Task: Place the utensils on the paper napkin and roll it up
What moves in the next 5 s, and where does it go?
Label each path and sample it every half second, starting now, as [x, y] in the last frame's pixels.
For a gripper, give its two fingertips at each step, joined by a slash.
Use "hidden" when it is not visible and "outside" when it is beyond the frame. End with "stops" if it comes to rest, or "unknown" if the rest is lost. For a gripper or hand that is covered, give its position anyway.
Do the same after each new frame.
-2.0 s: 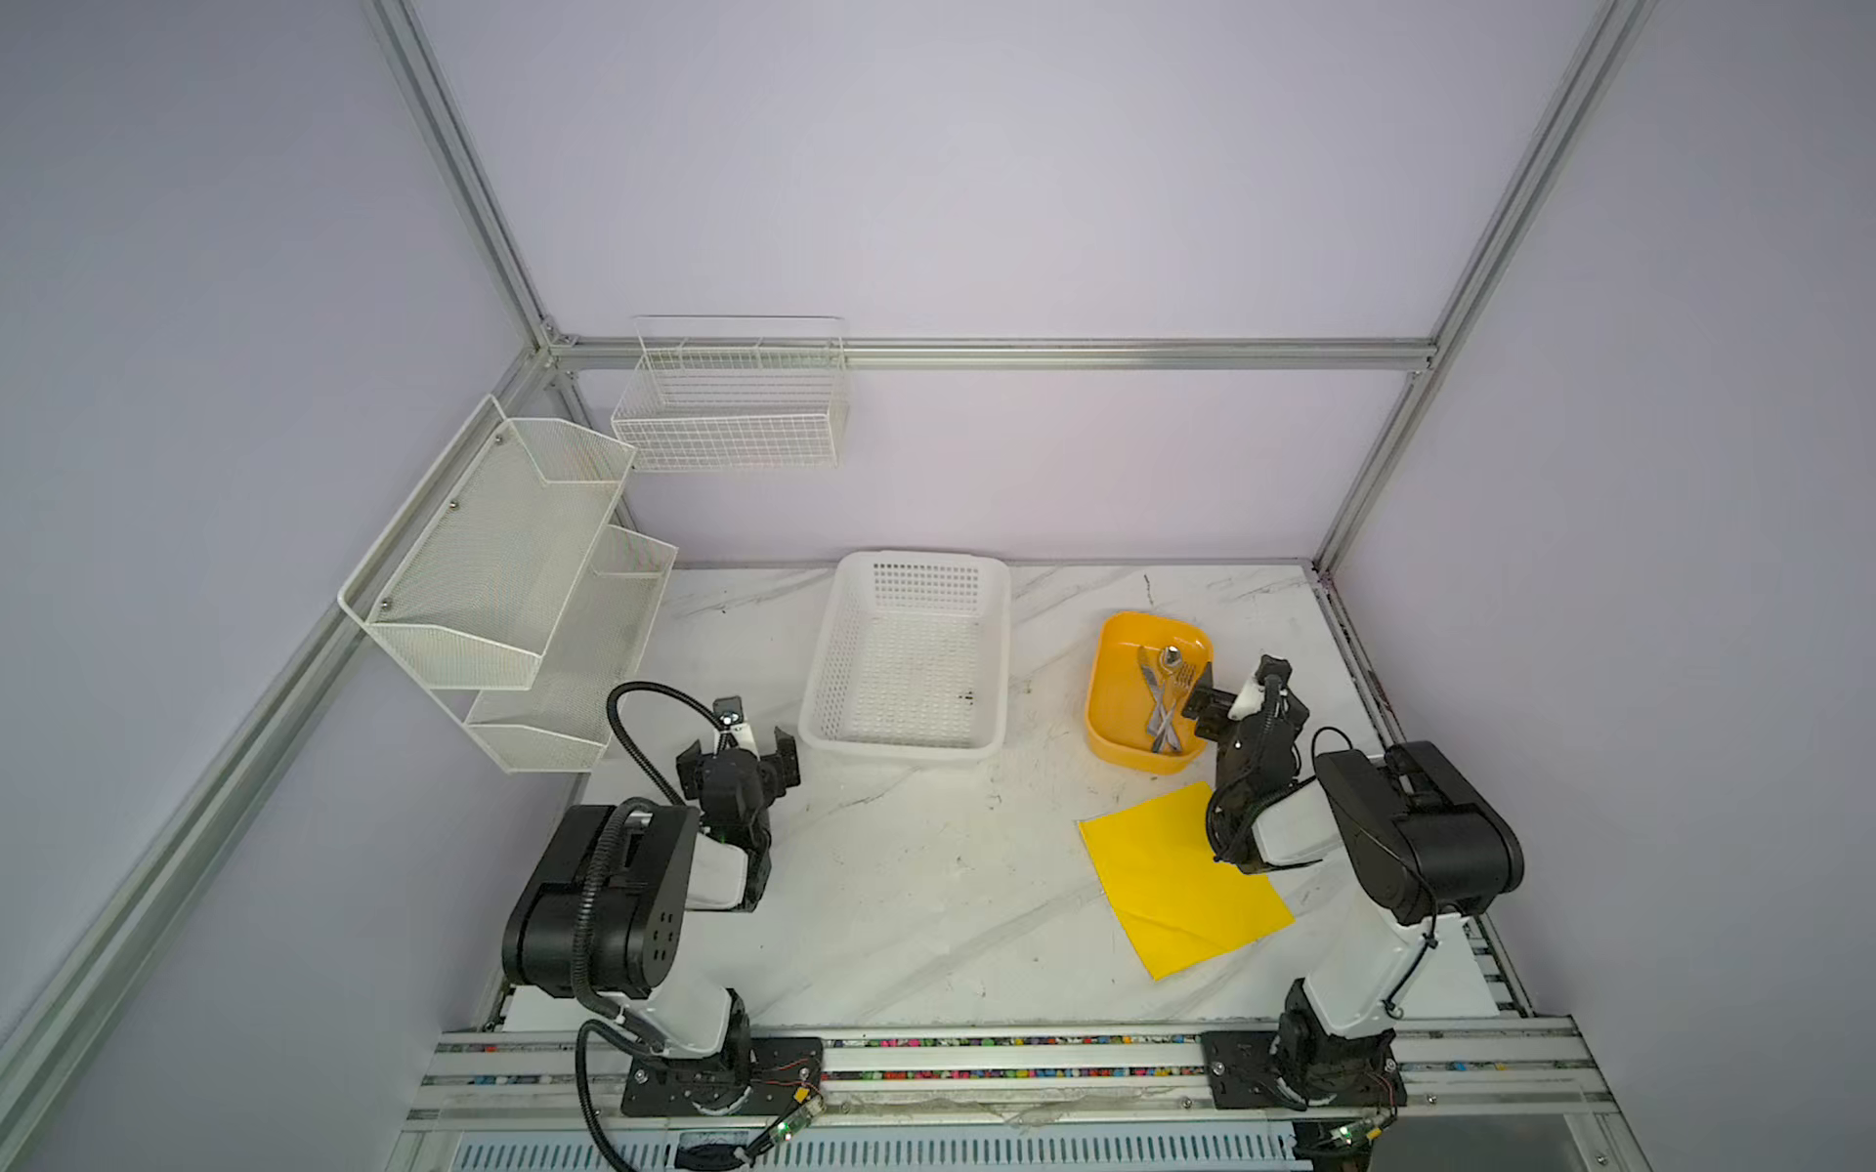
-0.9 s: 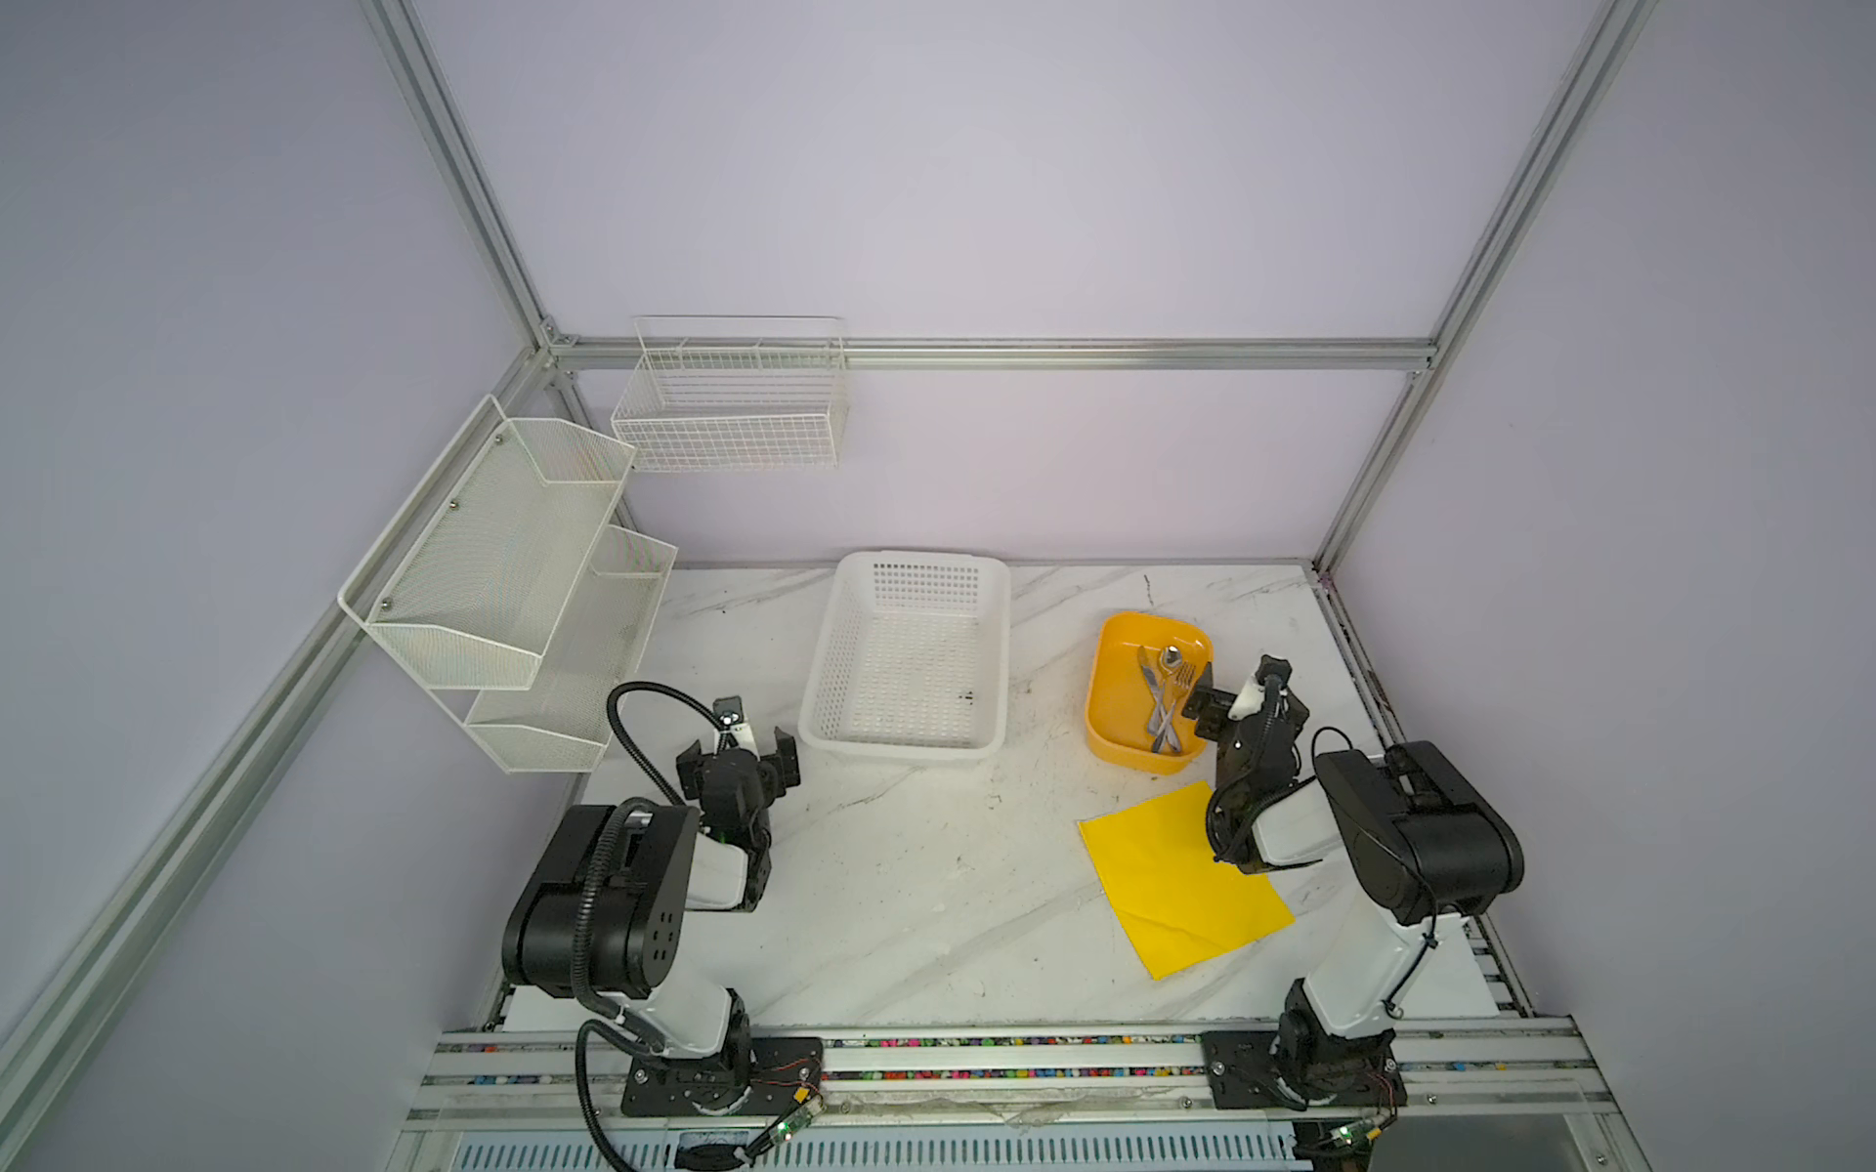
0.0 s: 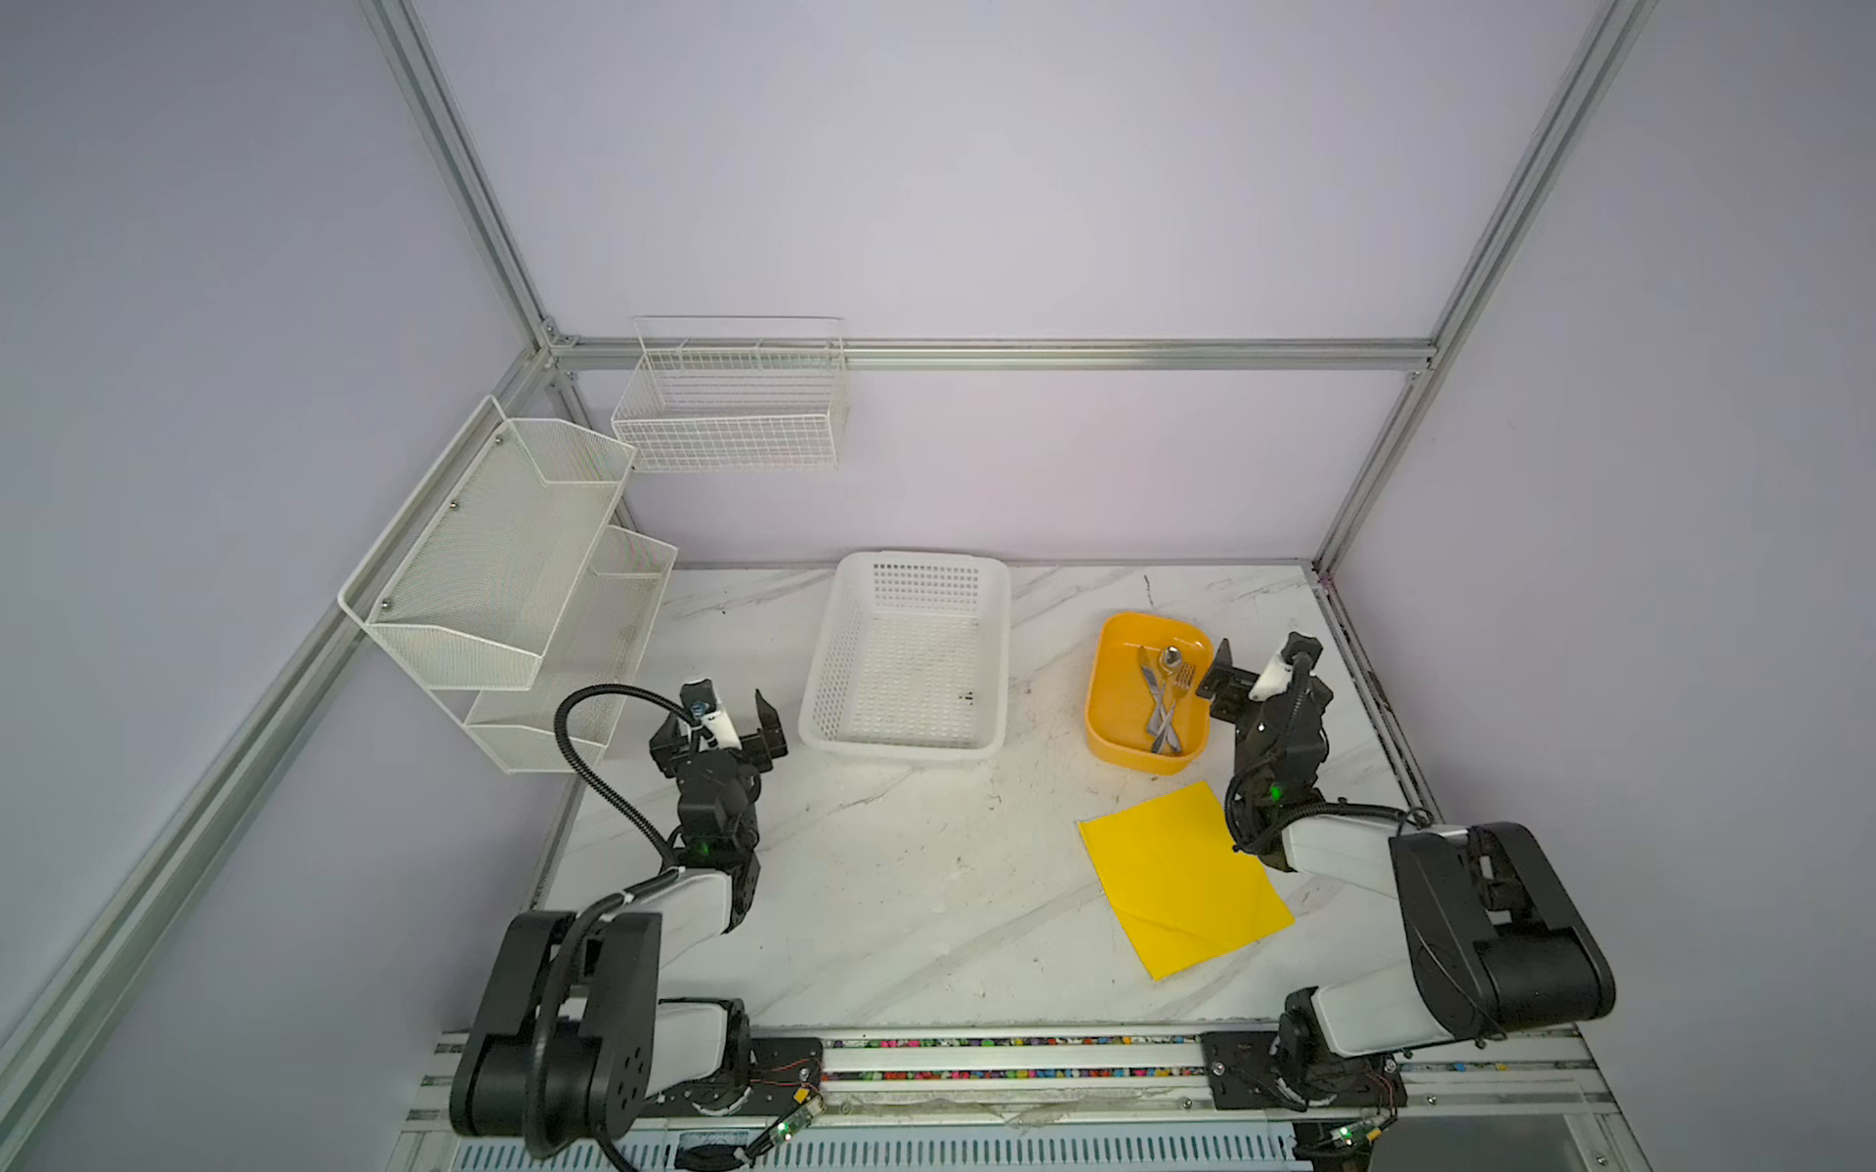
yellow paper napkin: [1184, 879] [1184, 879] [1184, 879] [1184, 879] [1184, 879] [1114, 881] [1054, 879] [1033, 872] stops
robot's left gripper: [678, 711]/[756, 694] [676, 751]/[742, 710] [763, 760]/[821, 740] [777, 761]/[833, 742] [777, 764]/[834, 746] [779, 755]/[836, 738] [810, 762]/[857, 752] [940, 821]/[985, 828] [944, 770]/[996, 774] [887, 738]/[941, 733] [956, 781]/[1001, 784]
robot's right gripper: [1226, 642]/[1299, 662] [1212, 638]/[1273, 671] [1186, 758]/[1218, 784] [1147, 810]/[1179, 829] [1103, 837]/[1141, 849] [1043, 856]/[1081, 860] [949, 865]/[985, 862] [1043, 820]/[1079, 828] [1053, 841]/[1091, 847] [1051, 849]/[1089, 853] [1052, 866]/[1087, 869]

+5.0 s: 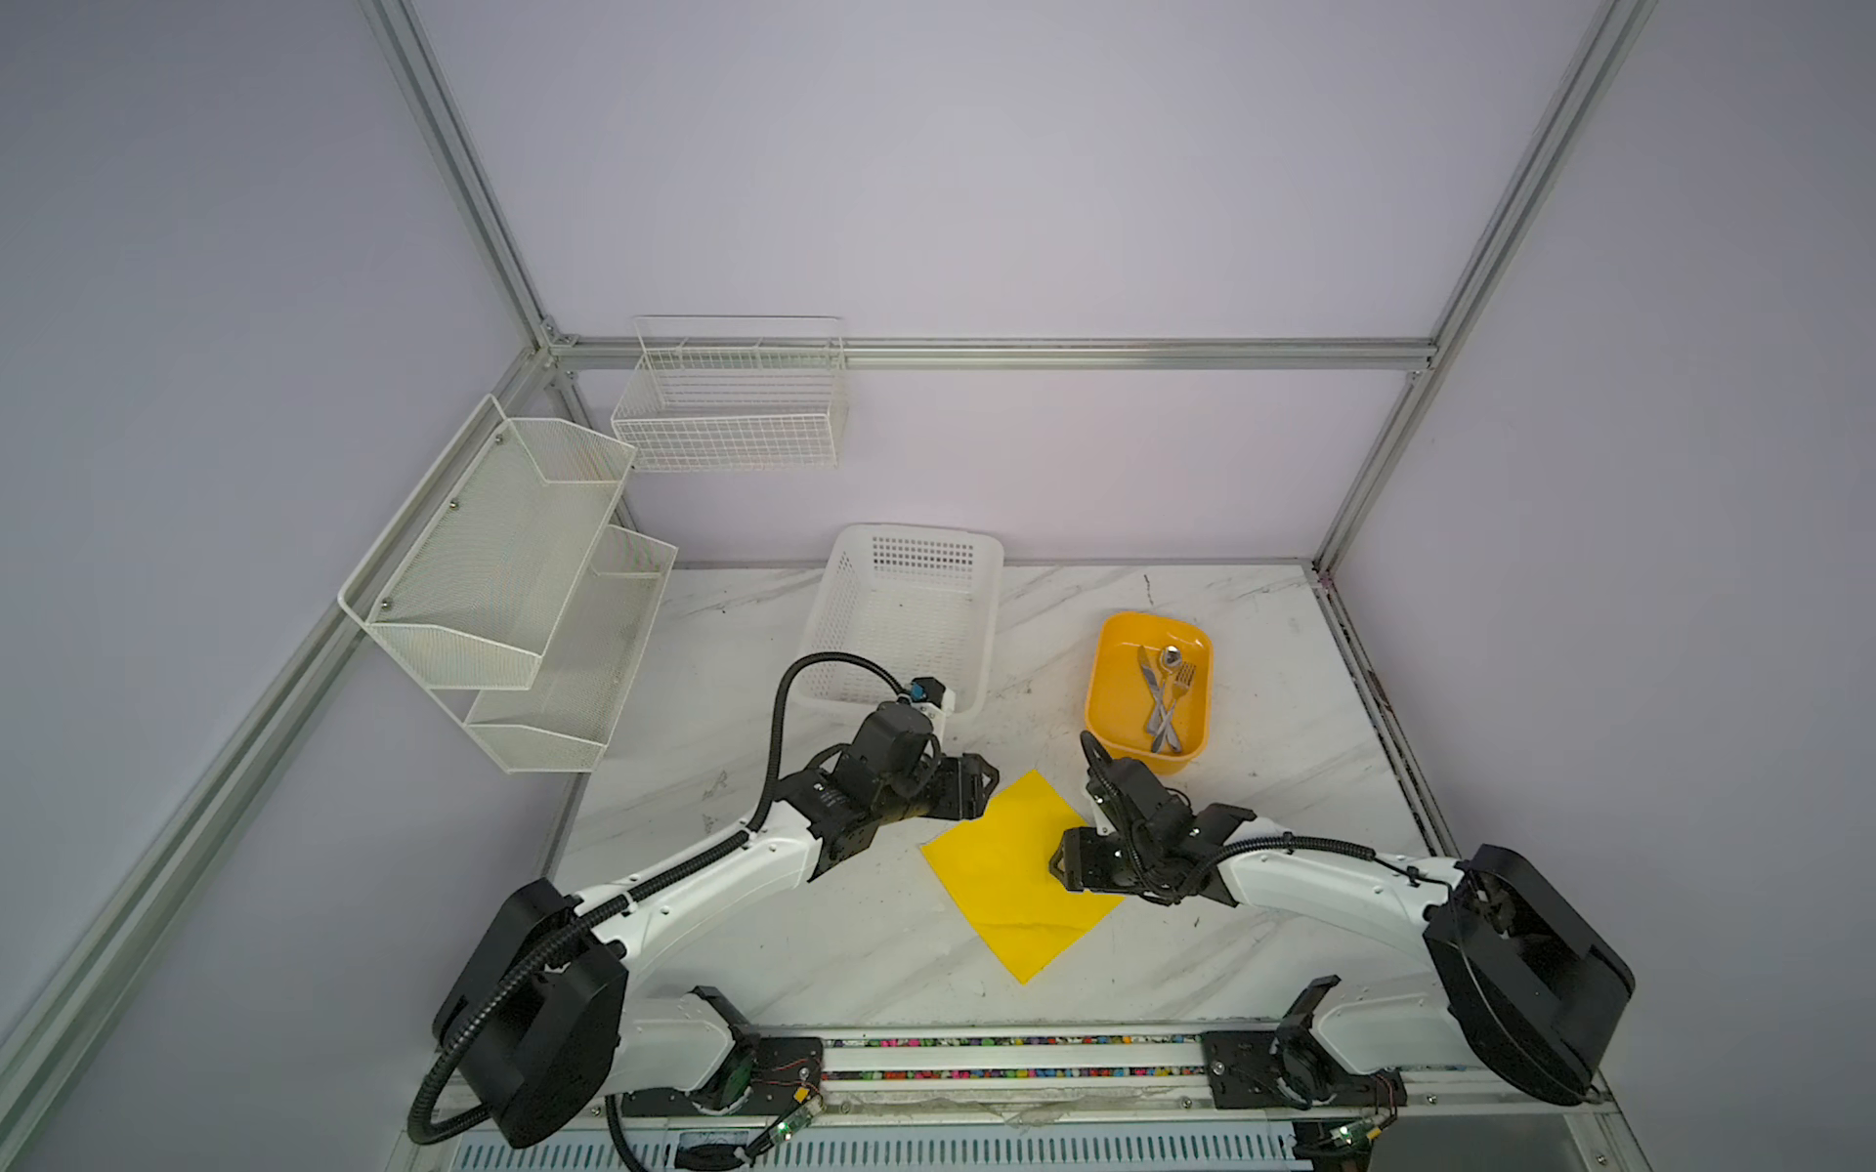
robot's left gripper: [952, 773]/[996, 776] [957, 841]/[994, 837] [939, 844]/[981, 837] [927, 827]/[971, 820] [955, 825]/[984, 821] [953, 844]/[978, 839] [938, 831]/[982, 824] [907, 802]/[968, 804] [891, 753]/[963, 762] [873, 751]/[951, 755] [893, 732]/[970, 737]
robot's right gripper: [1051, 866]/[1087, 869] [1054, 862]/[1089, 866] [1054, 851]/[1090, 856] [1051, 836]/[1088, 839] [1052, 832]/[1089, 836] [1058, 840]/[1095, 843] [1057, 808]/[1096, 812] [1110, 678]/[1146, 691] [1070, 700]/[1103, 707] [1089, 751]/[1126, 756] [1145, 691]/[1172, 699]

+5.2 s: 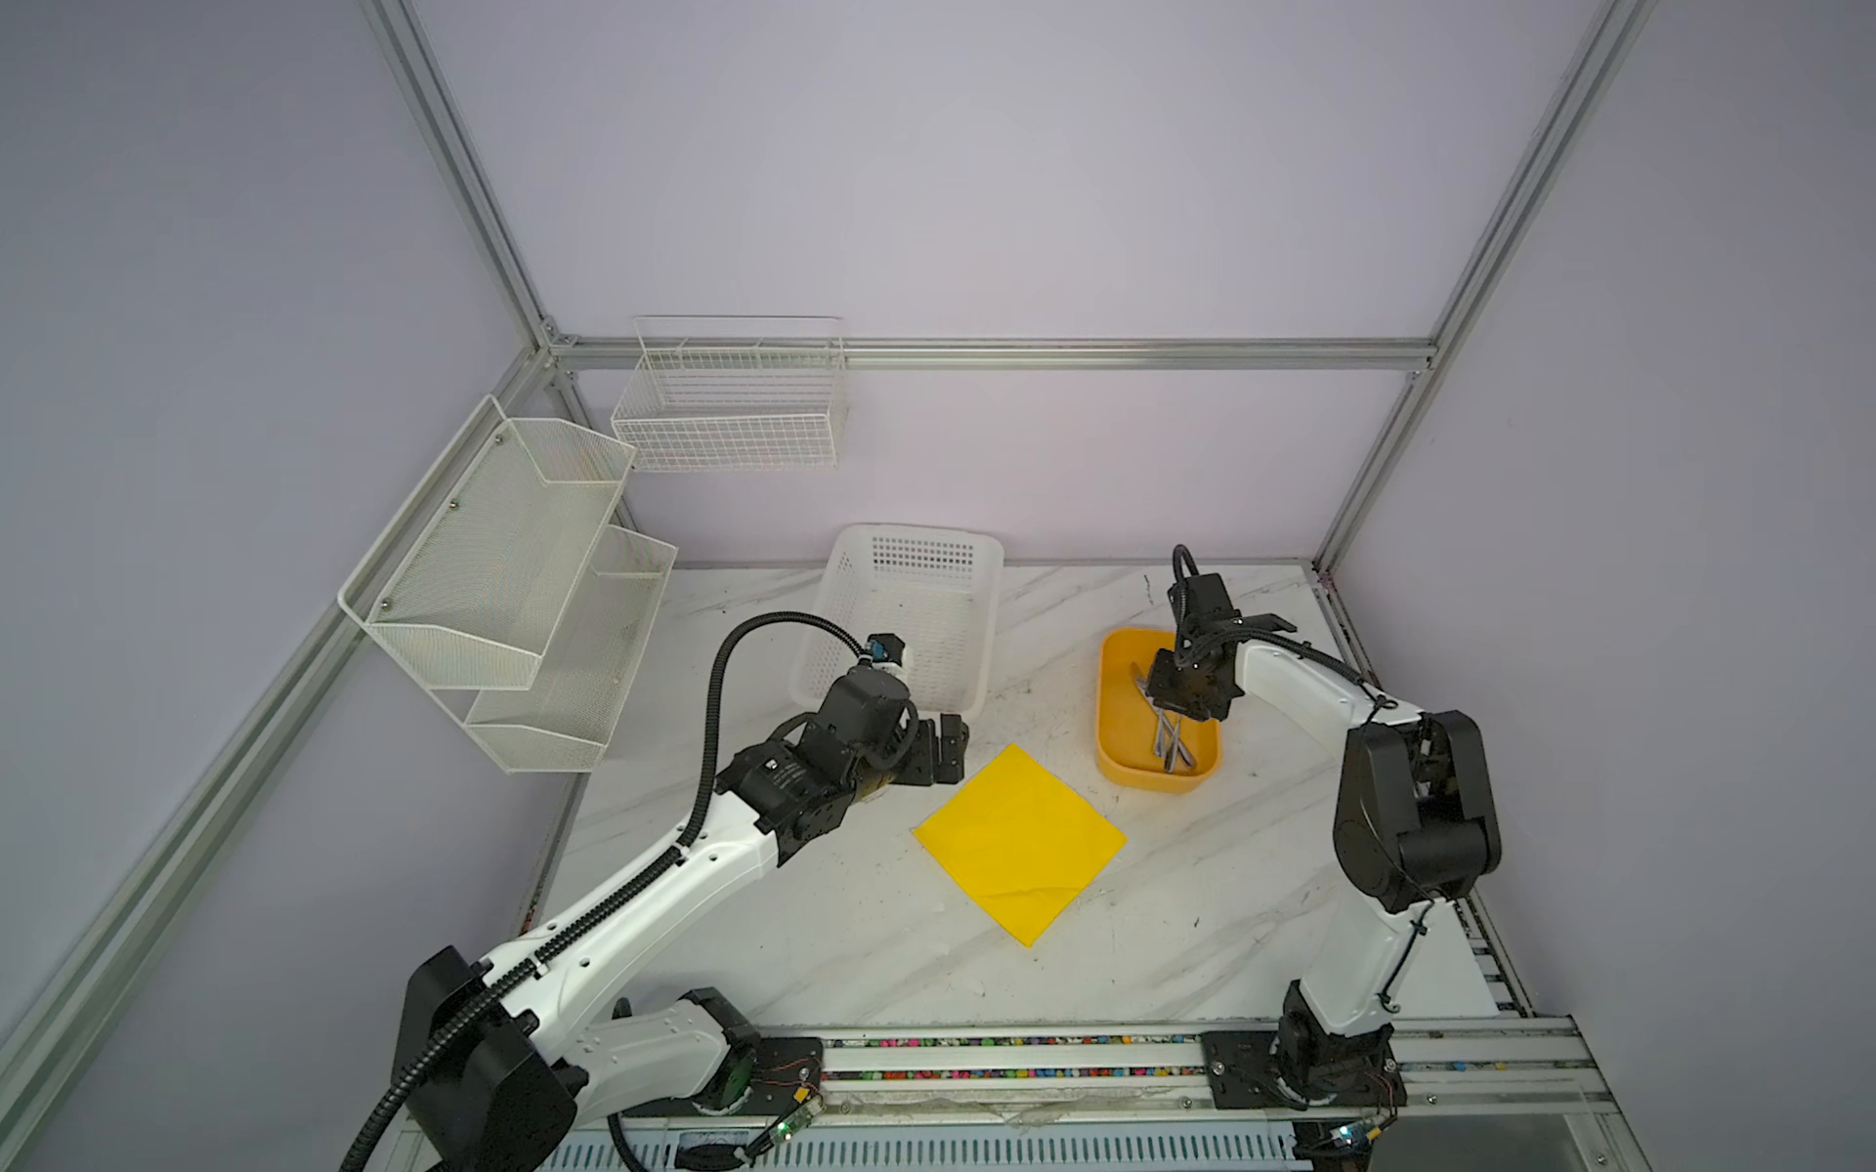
metal spoon: [1169, 712] [1171, 714] [1172, 715] [1172, 715] [1173, 715] [1176, 706] [1152, 703] [1080, 766] [1015, 819] [998, 829] [997, 822]
robot's right gripper: [1161, 697]/[1180, 704] [1161, 701]/[1177, 705] [1158, 698]/[1168, 701] [1157, 705]/[1165, 707] [1157, 708]/[1164, 710] [1167, 693]/[1171, 693] [1161, 677]/[1165, 678] [1060, 773]/[1064, 773] [1005, 818]/[1008, 819] [990, 817]/[995, 817] [990, 814]/[997, 815]

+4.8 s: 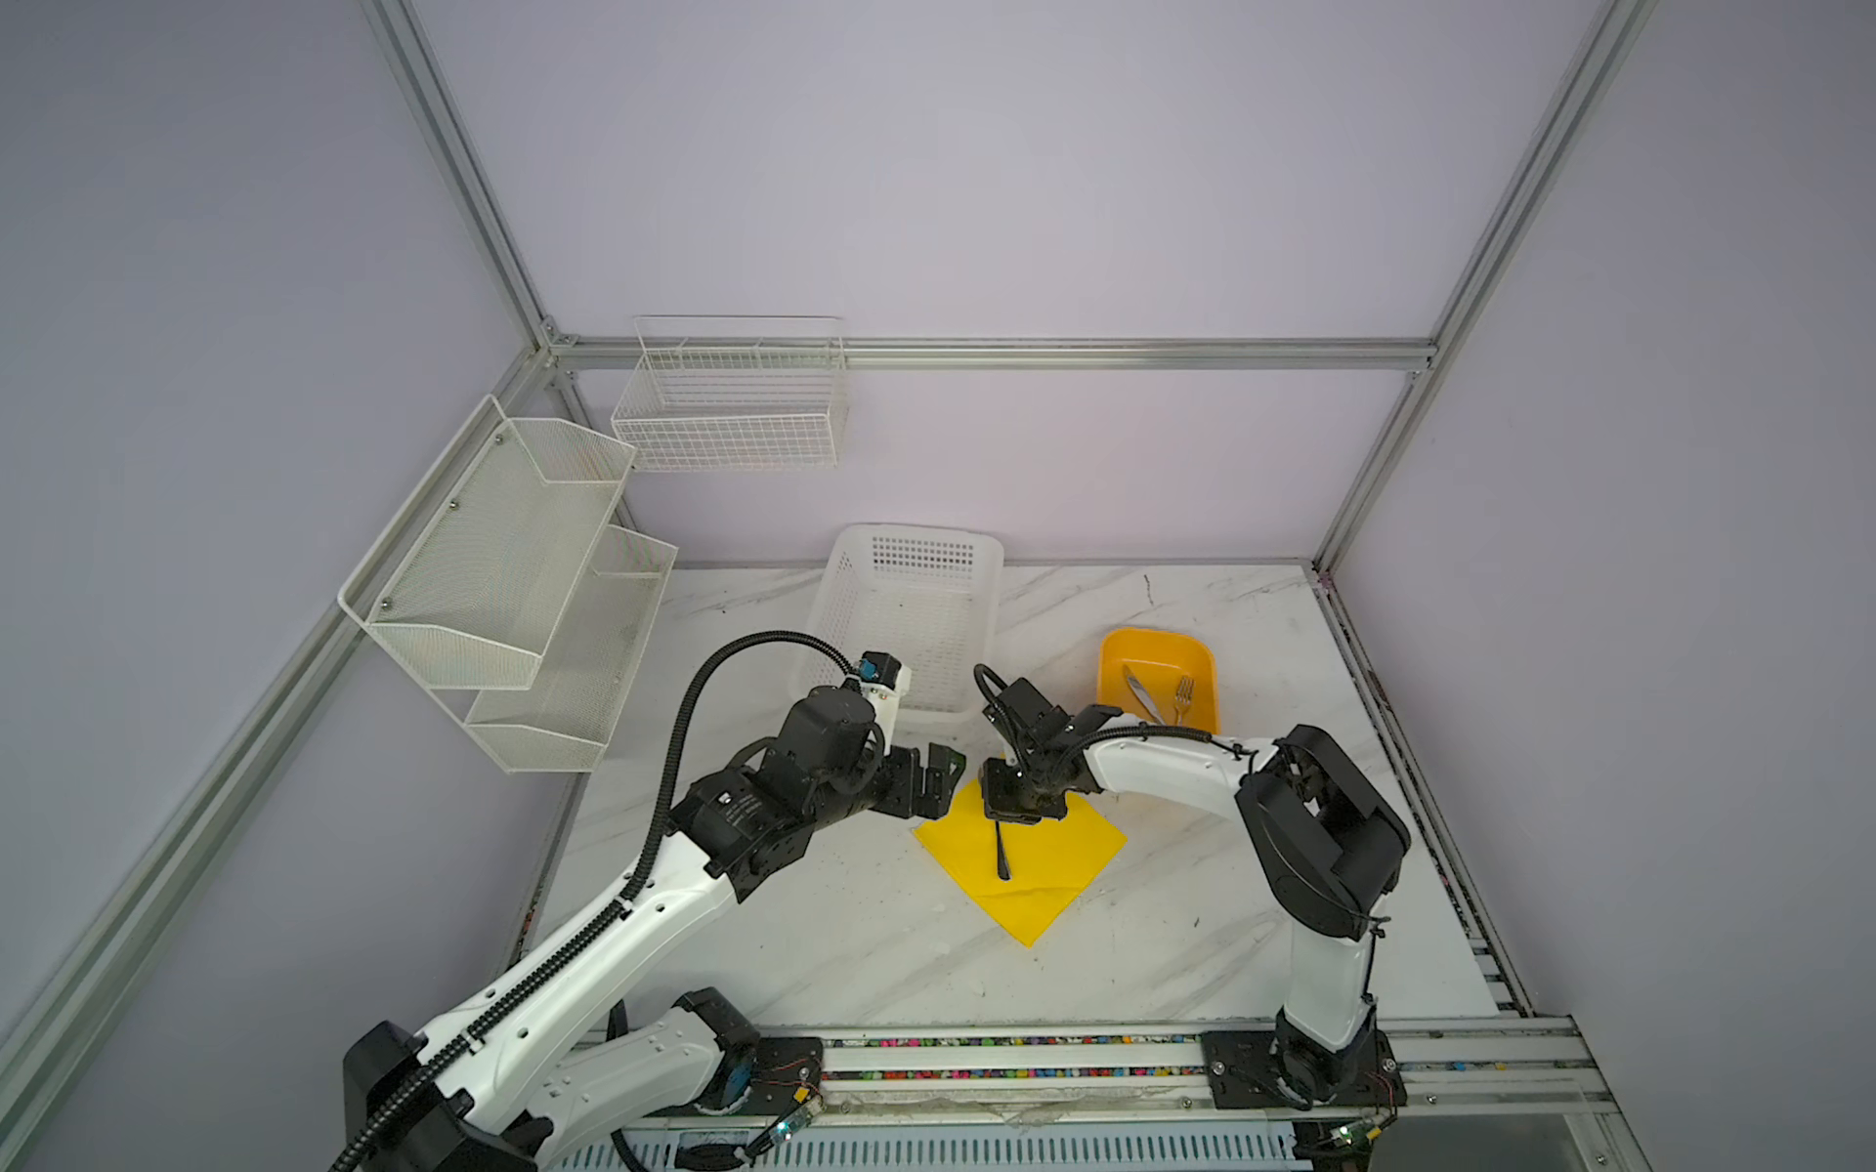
robot's left gripper: [890, 747]/[963, 762] [890, 747]/[963, 762] [889, 747]/[962, 762] [885, 748]/[959, 762] [873, 736]/[949, 745] [906, 715]/[976, 729] [977, 772]/[1040, 793] [1010, 741]/[1073, 765] stops
robot's right gripper: [988, 813]/[995, 814] [990, 812]/[998, 813] [991, 813]/[998, 814] [991, 812]/[1001, 814] [1032, 692]/[1099, 715] [1138, 671]/[1204, 702] [1149, 709]/[1195, 729] [1163, 705]/[1186, 714] [1169, 714]/[1186, 720] [1163, 717]/[1169, 719] [1154, 715]/[1166, 718]

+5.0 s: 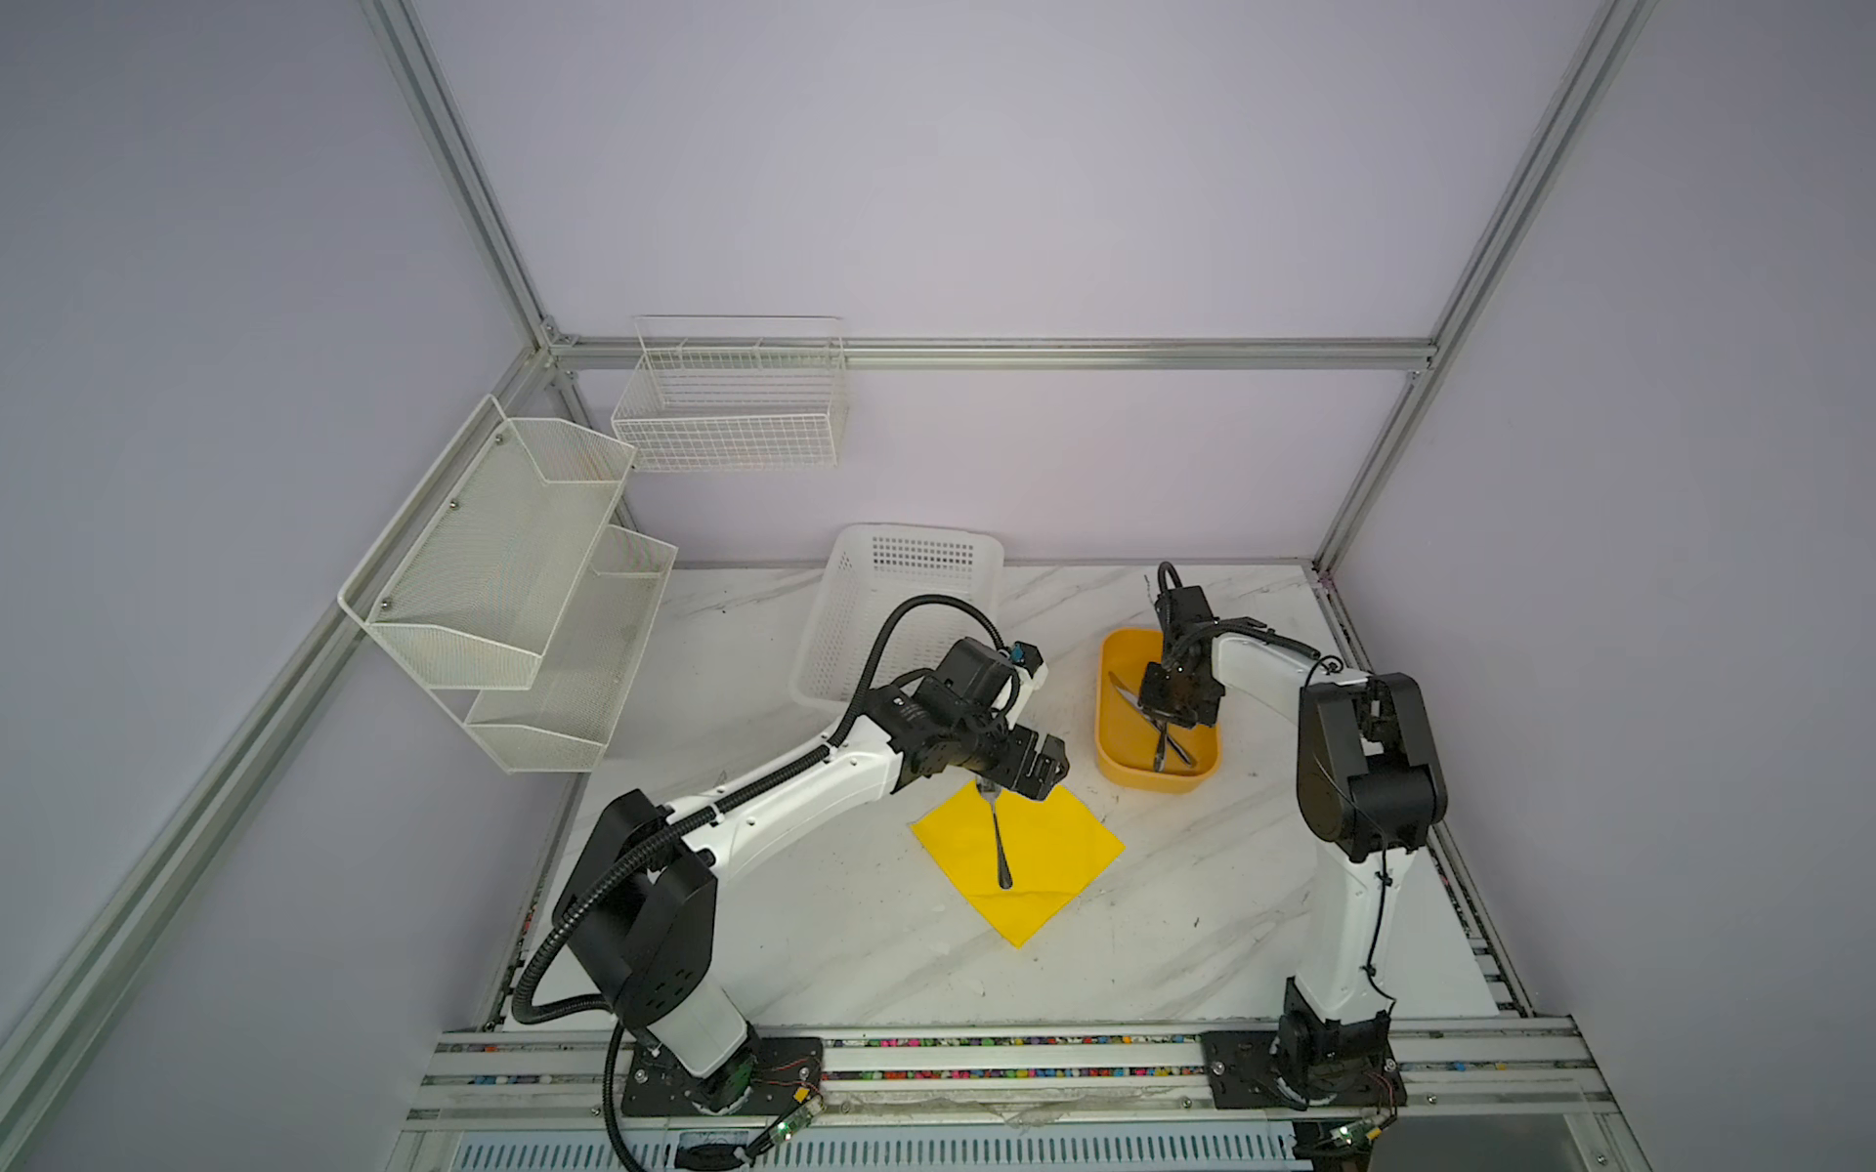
metal fork: [1167, 724] [1167, 724] [1167, 724] [1175, 707] [1168, 705] [1100, 758] [1056, 795] [1027, 820] stops
robot's left gripper: [1003, 742]/[1067, 770] [1005, 745]/[1068, 774] [1000, 750]/[1064, 778] [992, 738]/[1059, 764] [983, 706]/[1053, 730] [958, 700]/[1032, 719] [929, 725]/[1003, 739] stops
robot's right gripper: [1154, 715]/[1166, 718] [1153, 717]/[1165, 720] [1156, 720]/[1164, 722] [1163, 723]/[1167, 724] [1172, 677]/[1178, 678] [1103, 726]/[1108, 727] [1023, 792]/[1028, 793] [1014, 810]/[1019, 811] stops

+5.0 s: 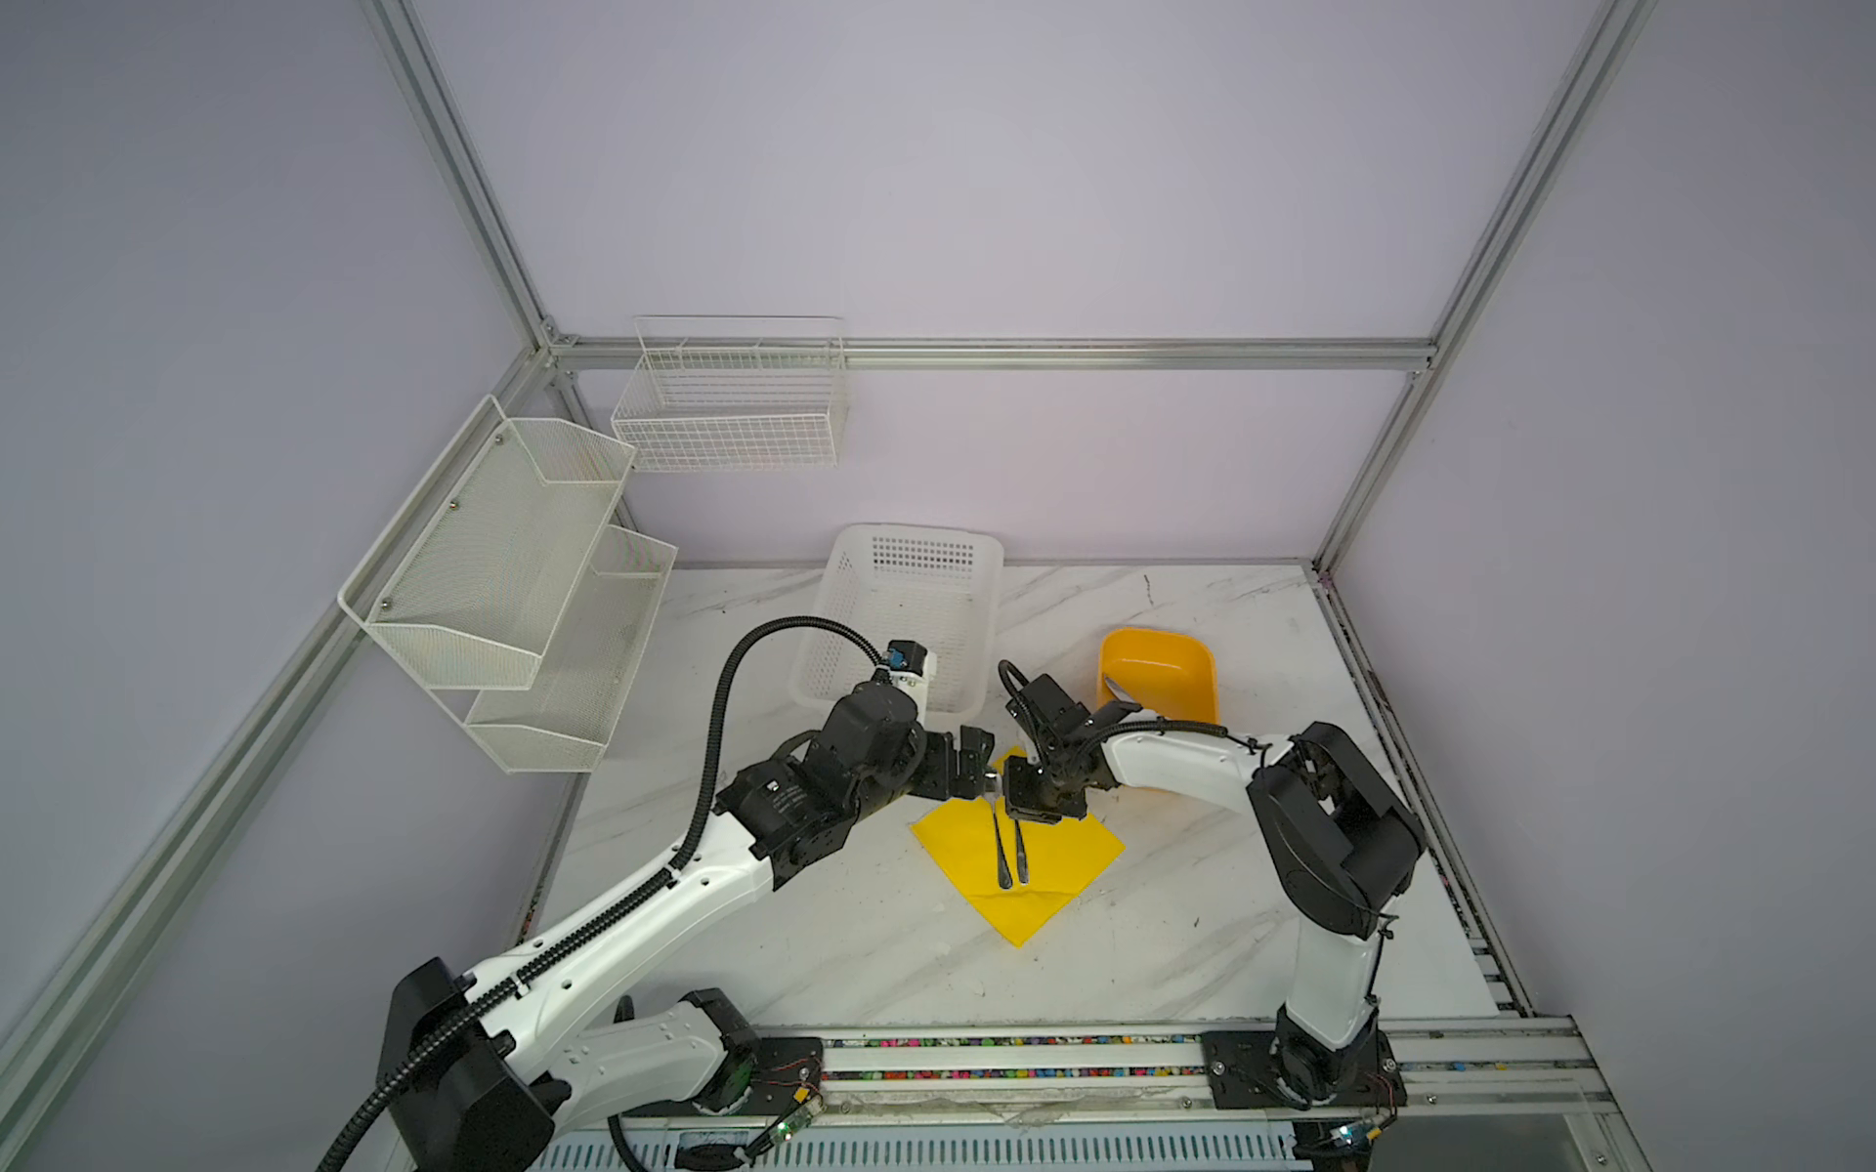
robot's left gripper: [917, 729]/[991, 740] [917, 730]/[991, 740] [916, 729]/[991, 740] [930, 734]/[1003, 748] [947, 752]/[1017, 767] [978, 738]/[1046, 756] [1000, 728]/[1067, 744] [1012, 726]/[1078, 743] [1008, 723]/[1075, 739] [1004, 719]/[1071, 737] [995, 710]/[1061, 727]
robot's right gripper: [1008, 813]/[1016, 815] [1009, 814]/[1016, 816] [1007, 805]/[1018, 808] [1047, 724]/[1079, 733] [1138, 693]/[1173, 706] [1145, 713]/[1179, 721] [1144, 714]/[1176, 720] [1137, 719]/[1166, 723] stops

